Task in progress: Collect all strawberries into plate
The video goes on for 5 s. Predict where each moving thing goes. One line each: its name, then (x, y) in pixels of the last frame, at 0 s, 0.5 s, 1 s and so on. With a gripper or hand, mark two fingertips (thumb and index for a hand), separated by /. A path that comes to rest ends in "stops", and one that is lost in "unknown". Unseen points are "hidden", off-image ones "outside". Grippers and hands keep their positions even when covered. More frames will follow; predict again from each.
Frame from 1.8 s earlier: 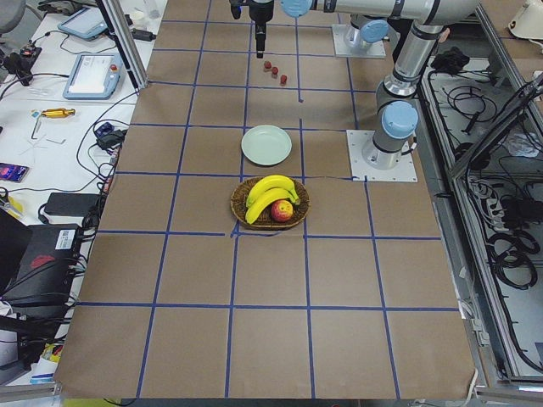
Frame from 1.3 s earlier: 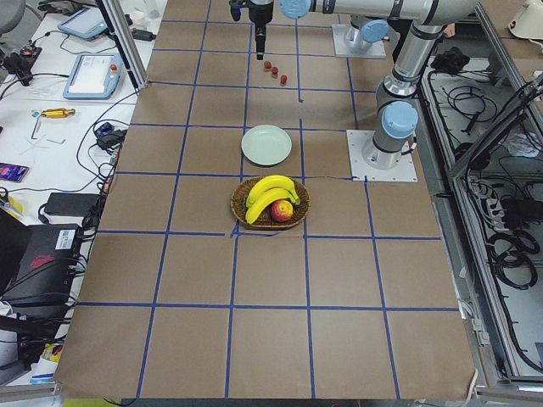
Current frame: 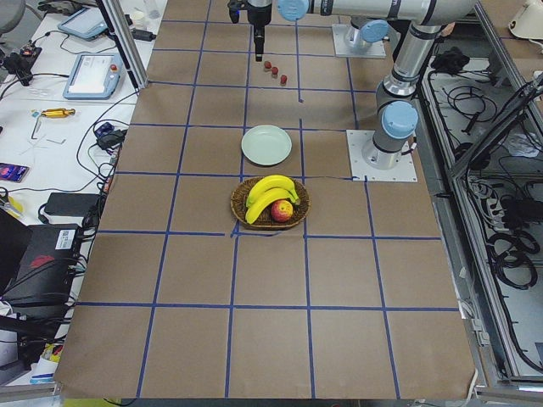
red strawberry: (267, 64) (267, 64) (267, 64) (267, 64) (267, 64) (267, 64) (267, 64) (262, 62) (257, 60) (259, 69) (267, 87)
robot's right gripper: outside (255, 2)/outside (252, 32)/(255, 20) (253, 52)/(258, 39) (259, 67)/(266, 55) (263, 70)/(270, 59) (266, 71)/(271, 63) (268, 69)/(270, 65) (261, 66)/(264, 61) (259, 77)/(261, 73) (266, 96)/(267, 92)

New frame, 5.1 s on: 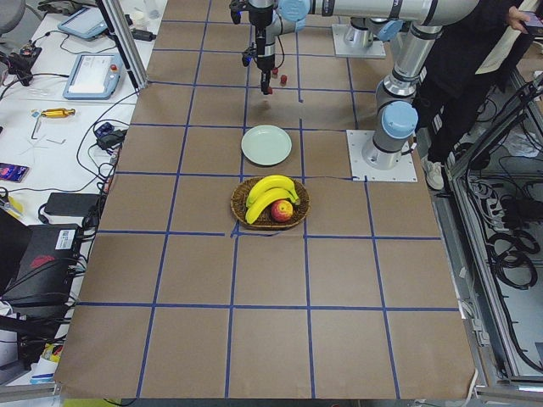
red strawberry: (275, 70) (275, 70) (275, 70) (275, 70) (275, 70) (275, 70) (272, 74) (269, 77) (267, 82) (268, 90) (269, 99)
human hand: (528, 18)/(526, 31) (534, 24)/(528, 39) (540, 31)/(531, 47) (541, 36)/(529, 52) (540, 40)/(526, 55) (537, 34)/(520, 49) (534, 25)/(519, 40) (531, 15)/(517, 31) (528, 7)/(516, 23) outside outside
robot's right gripper: (266, 97)/(267, 93) (267, 100)/(269, 91) (266, 79)/(270, 66) (270, 71)/(278, 57) (273, 74)/(282, 62) (274, 76)/(282, 66) (278, 75)/(281, 71) (267, 72)/(270, 68) (269, 89)/(271, 86) (269, 105)/(271, 102) (267, 108)/(269, 104)

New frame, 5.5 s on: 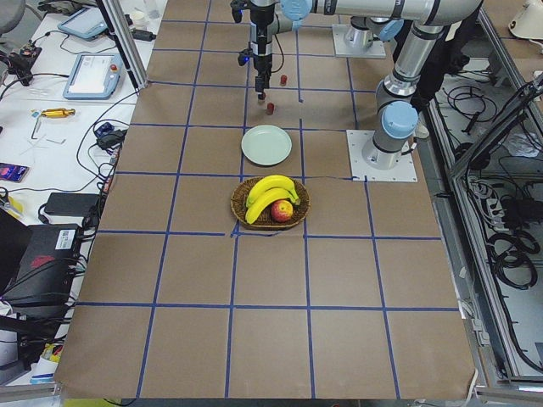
red strawberry: (283, 79) (283, 79) (283, 79) (283, 79) (283, 80) (282, 82) (280, 84) (276, 90) (271, 97) stops
robot's right gripper: (262, 100)/(267, 91) (268, 89)/(273, 75) (279, 88)/(283, 74) (285, 88)/(288, 74) (287, 86)/(289, 79) (286, 84)/(287, 81) (284, 88)/(284, 84) (284, 99)/(284, 96) (282, 102)/(283, 98) (274, 91)/(278, 79) (263, 52)/(268, 40)

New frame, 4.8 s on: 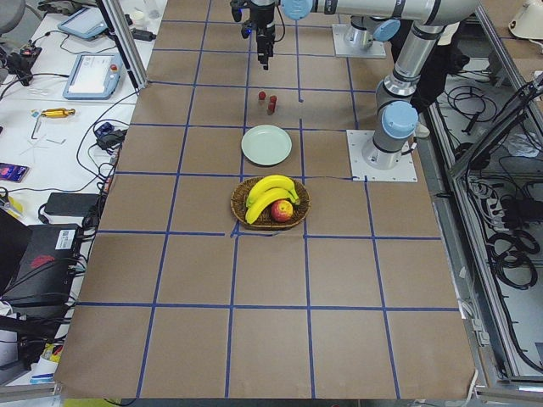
robot's left gripper: (261, 61)/(261, 45) (262, 62)/(261, 46) (262, 62)/(261, 46) (253, 56)/(252, 39) (252, 55)/(252, 39) (255, 62)/(254, 46) (270, 84)/(267, 70) (278, 99)/(268, 87) (272, 104)/(256, 95) (266, 104)/(248, 97) (273, 109)/(255, 104)
robot's right gripper: (267, 70)/(272, 58) (263, 27)/(267, 16) outside outside outside outside outside outside outside outside outside

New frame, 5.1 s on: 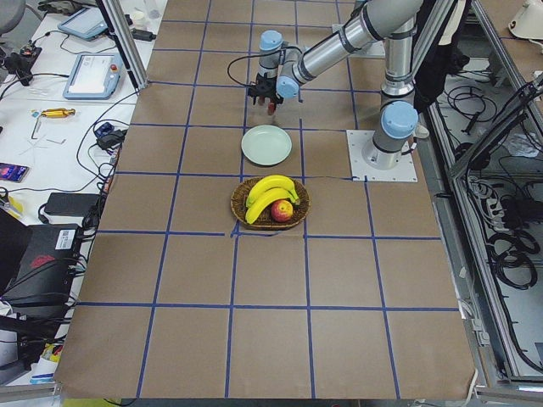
red strawberry: (271, 107) (270, 106) (269, 106) (269, 112) (269, 126) (268, 140) (273, 147) (283, 144) stops
robot's left gripper: (274, 109)/(256, 105) (278, 112)/(260, 108) (273, 113)/(265, 111) (272, 111)/(266, 109) (270, 123)/(264, 121) (267, 143)/(260, 141) (272, 141)/(254, 136) (269, 115)/(253, 106) (271, 100)/(266, 87) (277, 105)/(277, 93) (275, 106)/(275, 96)

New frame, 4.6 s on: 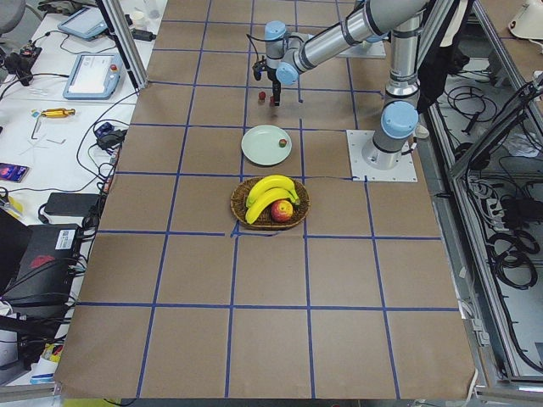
red strawberry: (273, 99) (273, 99) (273, 99) (272, 98) (270, 106) (269, 122) (270, 147) (271, 156) (272, 152) (272, 148) (272, 148)
robot's left gripper: (278, 106)/(278, 94) (274, 106)/(275, 96) (274, 107)/(275, 98) (273, 104)/(273, 99) (274, 106)/(274, 101) (270, 130)/(269, 124) (274, 150)/(273, 142) (272, 143)/(269, 128) (261, 113)/(258, 98) (259, 101)/(256, 87) (261, 103)/(260, 90)

